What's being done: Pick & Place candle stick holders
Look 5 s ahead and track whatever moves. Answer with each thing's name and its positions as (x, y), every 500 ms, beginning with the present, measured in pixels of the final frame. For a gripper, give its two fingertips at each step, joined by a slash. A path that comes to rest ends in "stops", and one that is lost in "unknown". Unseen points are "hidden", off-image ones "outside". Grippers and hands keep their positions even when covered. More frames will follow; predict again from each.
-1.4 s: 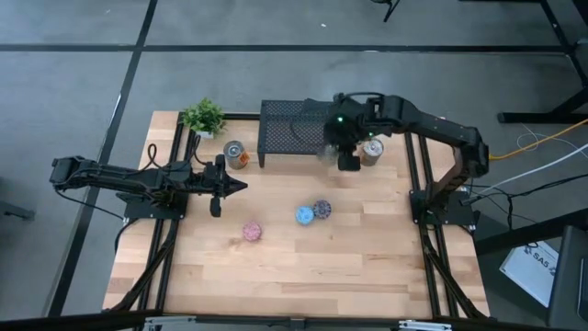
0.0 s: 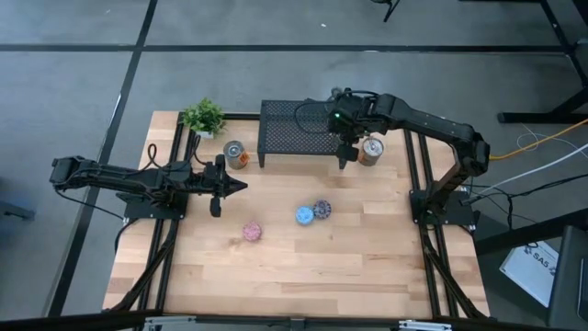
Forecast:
robot's left gripper: (248, 185)/(248, 186) (248, 185)/(248, 186) (248, 185)/(248, 186) (248, 186)/(248, 186) (248, 186)/(248, 186) (248, 186)/(248, 186) (248, 185)/(248, 185) (248, 185)/(248, 186) (248, 181)/(248, 184) (246, 173)/(248, 183) (233, 158)/(238, 168)
robot's right gripper: (344, 135)/(344, 133) (340, 140)/(342, 134) (345, 145)/(347, 137) (347, 145)/(349, 136) (345, 152)/(347, 144) (347, 179)/(346, 171) (348, 189)/(346, 181) (351, 199)/(349, 191) (354, 202)/(352, 194) (355, 198)/(353, 190) (358, 204)/(355, 196)

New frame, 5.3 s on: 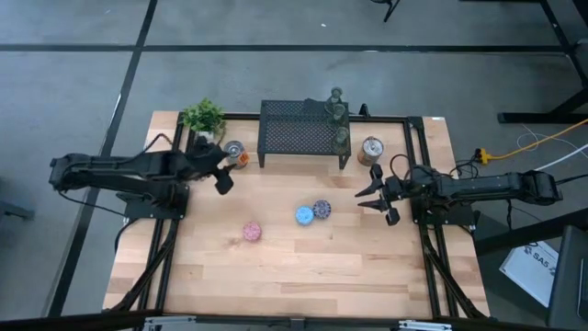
silver and orange can: (236, 154) (238, 154) (240, 153) (238, 156) (233, 162) (237, 175) (249, 186) (267, 191) (288, 192) (294, 187) (293, 186)
robot's left gripper: (232, 155)/(238, 164) (233, 154)/(237, 165) (234, 155)/(237, 163) (237, 163)/(237, 163) (232, 167)/(232, 167) (236, 178)/(236, 178) (247, 192)/(247, 192) (266, 200)/(266, 200) (286, 198)/(286, 198) (296, 190)/(295, 197) (273, 200)/(272, 214)

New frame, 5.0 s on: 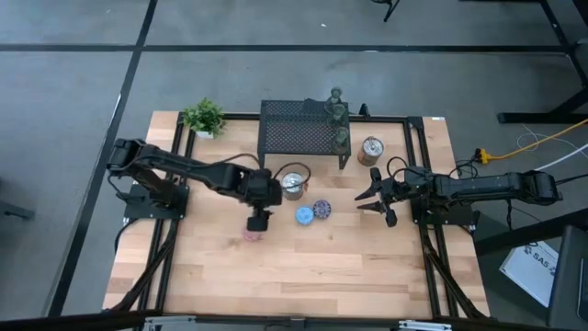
pink round candle tin: (252, 232) hidden hidden hidden hidden hidden hidden hidden hidden (255, 185) (264, 165)
robot's left gripper: (273, 200)/(272, 214) (250, 215)/(250, 231) (253, 222)/(254, 239) (254, 223)/(255, 241) (252, 223)/(254, 241) (251, 224)/(253, 242) (251, 225)/(253, 242) (252, 224)/(253, 241) (247, 208)/(250, 225) (245, 184)/(251, 199) (268, 157)/(271, 174)

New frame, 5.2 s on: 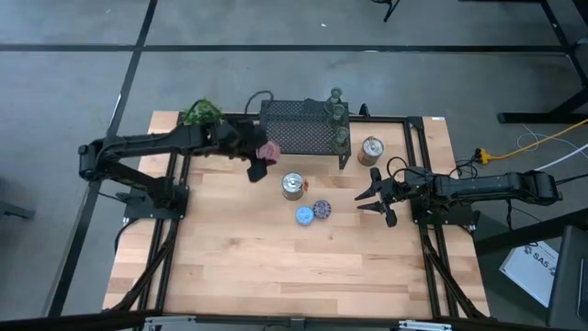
pink round candle tin: (269, 153) (275, 130) (278, 103) (270, 105) stops
robot's left gripper: (271, 145)/(276, 161) (276, 124)/(282, 139) (275, 102)/(284, 115) (267, 102)/(276, 114) (270, 106)/(278, 118) (269, 103)/(278, 116) (273, 97)/(282, 111) (287, 117)/(293, 136) (301, 153)/(306, 173) (302, 162)/(308, 181) (300, 173)/(305, 192)

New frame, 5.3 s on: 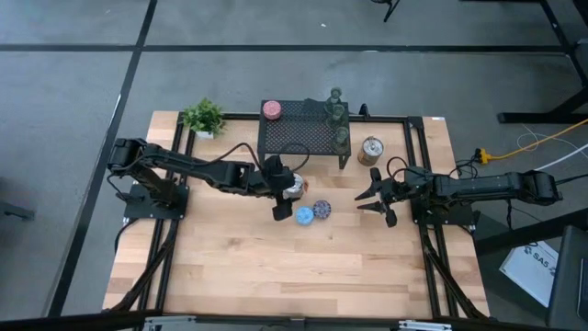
light blue round candle tin: (304, 215) (304, 215) (304, 215) (304, 215) (304, 215) (304, 215) (304, 215) (304, 215) (301, 214) (295, 207) (287, 187)
robot's left gripper: (295, 179)/(300, 198) (298, 193)/(301, 212) (306, 204)/(306, 223) (310, 207)/(310, 226) (310, 205)/(311, 226) (304, 204)/(306, 225) (304, 205)/(306, 226) (306, 207)/(308, 225) (303, 208)/(304, 224) (298, 200)/(298, 217) (286, 177)/(288, 197)

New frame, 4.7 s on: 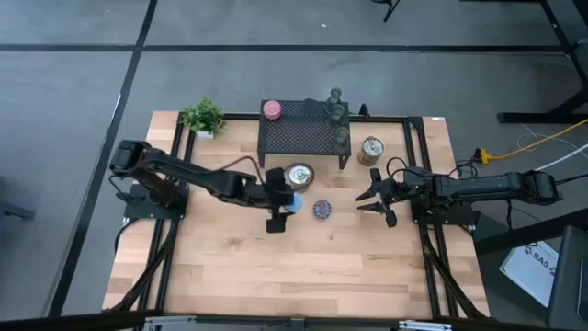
light blue round candle tin: (292, 202) (283, 176) (275, 151) (269, 131) (273, 129) (273, 127) stops
robot's left gripper: (295, 193)/(295, 212) (281, 168)/(285, 187) (275, 140)/(281, 158) (267, 125)/(277, 139) (269, 124)/(280, 137) (270, 122)/(281, 134) stops

